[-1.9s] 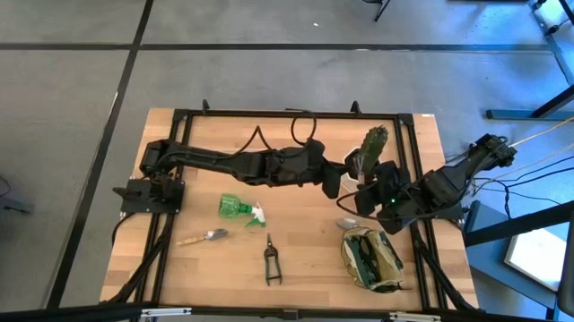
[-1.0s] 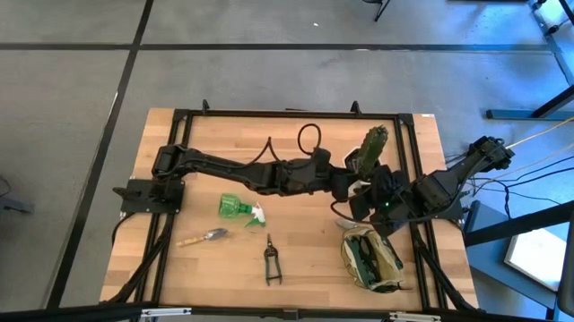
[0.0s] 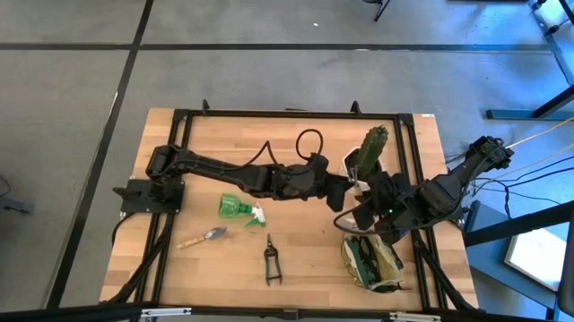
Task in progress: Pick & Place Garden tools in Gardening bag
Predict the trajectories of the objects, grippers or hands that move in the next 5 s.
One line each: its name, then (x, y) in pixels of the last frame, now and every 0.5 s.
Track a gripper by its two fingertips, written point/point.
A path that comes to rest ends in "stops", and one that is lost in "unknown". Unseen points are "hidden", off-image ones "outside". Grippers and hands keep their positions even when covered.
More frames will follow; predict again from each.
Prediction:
small rake with wooden handle: (353, 190) (352, 189) (349, 195) (343, 200) (331, 213) (313, 232) (303, 243) (311, 243) (324, 240) (336, 238) (327, 243)
robot's left gripper: (349, 179)/(354, 183) (349, 175)/(354, 179) (353, 181)/(353, 181) (354, 193)/(355, 193) (340, 195)/(340, 195) (320, 228)/(320, 228) (307, 237)/(307, 237) (315, 245)/(315, 245) (338, 231)/(338, 231) (347, 224)/(347, 224) (337, 236)/(337, 236)
robot's right gripper: (357, 196)/(360, 194) (352, 199)/(355, 196) (350, 200)/(353, 196) (350, 219)/(354, 212) (371, 247)/(370, 239) (344, 256)/(345, 251) (316, 272)/(317, 268) (342, 289)/(346, 288) (347, 279)/(353, 278) (356, 273)/(363, 273) (347, 268)/(353, 267)

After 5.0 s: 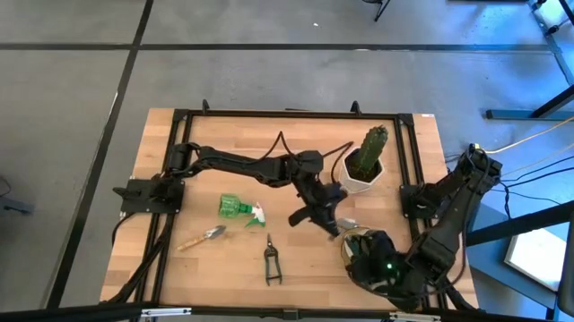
small rake with wooden handle: (327, 243) (312, 250) (325, 245) (323, 247) (324, 242) (328, 236) (331, 233) (329, 232) stops
robot's left gripper: (337, 236)/(337, 236) (320, 245)/(320, 245) (335, 239)/(335, 239) (332, 243)/(332, 243) (334, 240)/(334, 240) (337, 227)/(337, 227) (340, 223)/(340, 223) (331, 226)/(331, 226) (336, 222)/(336, 222) stops
robot's right gripper: (347, 268)/(353, 267) (343, 259)/(347, 258) (337, 251)/(341, 251) (332, 240)/(335, 239) (332, 235)/(335, 233) (333, 220)/(336, 218) (331, 213)/(334, 212) (332, 215)/(336, 212) (334, 211)/(339, 207) stops

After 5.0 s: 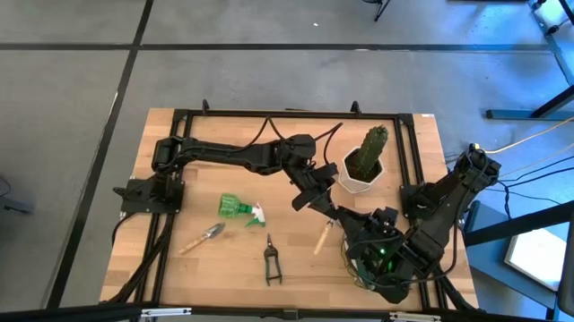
small rake with wooden handle: (326, 231) (328, 230) (326, 231) (326, 231) (325, 231) (324, 230) (324, 231) (329, 245) (344, 265) (369, 276) (384, 282)
robot's left gripper: (337, 218)/(337, 218) (339, 216)/(339, 216) (337, 220)/(337, 220) (336, 221)/(336, 221) (335, 222)/(335, 222) (331, 223)/(328, 226) (316, 187)/(314, 191) (301, 197)/(299, 204) (293, 210)/(291, 218) (310, 210)/(311, 219) (314, 210)/(318, 218)
robot's right gripper: (337, 210)/(340, 207) (337, 210)/(339, 207) (337, 209)/(338, 207) (334, 204)/(334, 204) (334, 205)/(334, 205) (333, 205)/(333, 205) (333, 204)/(333, 204) (330, 219)/(331, 218) (333, 253)/(333, 252) (359, 261)/(359, 261) (379, 264)/(378, 264)

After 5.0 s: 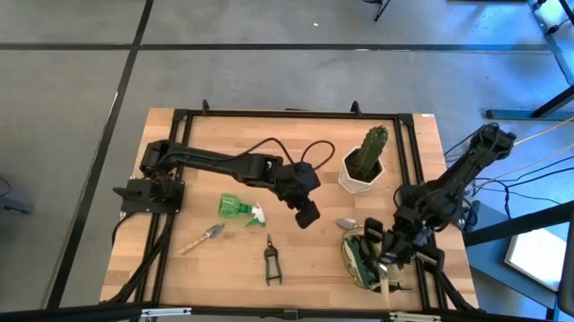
small rake with wooden handle: (384, 282) (366, 236) (352, 238) (349, 239) (348, 239) (349, 237) (350, 236) (346, 235) stops
robot's left gripper: (314, 210)/(318, 218) (319, 203)/(324, 211) (320, 193)/(327, 200) (321, 195)/(328, 202) stops
robot's right gripper: (379, 264)/(378, 264) (361, 219)/(361, 219) (348, 214)/(348, 213) (347, 220)/(347, 219) (345, 222)/(345, 221) (345, 219)/(346, 218) (346, 216)/(346, 216) (341, 217)/(341, 217) stops

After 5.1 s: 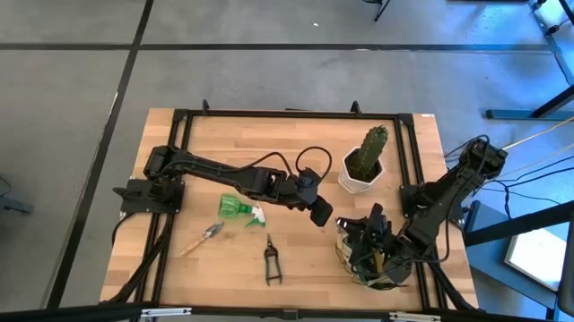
robot's left gripper: (322, 198)/(329, 205) (322, 196)/(330, 202) (322, 196)/(330, 203) (322, 196)/(329, 203) (322, 195)/(330, 202) (324, 194)/(332, 201) (325, 193)/(332, 200) (325, 200)/(332, 207) (329, 218)/(329, 218) (330, 216)/(330, 216) (336, 214)/(336, 214)
robot's right gripper: (338, 219)/(338, 219) (335, 225)/(335, 225) (336, 227)/(336, 227) (338, 231)/(338, 230) (338, 233)/(339, 231) (340, 226)/(344, 217) (345, 229)/(347, 223) (347, 231)/(348, 226) (352, 226)/(353, 222) (370, 234)/(371, 232) (381, 246)/(381, 245)

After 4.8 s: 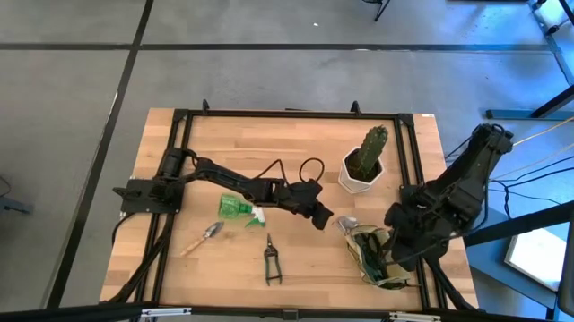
robot's left gripper: (332, 215)/(332, 215) (335, 216)/(335, 216) (335, 223)/(335, 223) (336, 225)/(336, 225) (336, 225)/(336, 225) (352, 240)/(352, 240) (348, 240)/(348, 240) (350, 241)/(350, 242) (346, 234)/(351, 245) (349, 219)/(355, 230) (338, 249)/(339, 260)
robot's right gripper: (382, 248)/(383, 247) (375, 245)/(375, 244) (368, 242)/(368, 242) (362, 239)/(362, 239) (358, 233)/(359, 233) (359, 232)/(360, 231) (359, 229)/(360, 228) (360, 227)/(360, 226) (360, 228)/(361, 227) (360, 215)/(361, 214) (372, 241)/(372, 234)

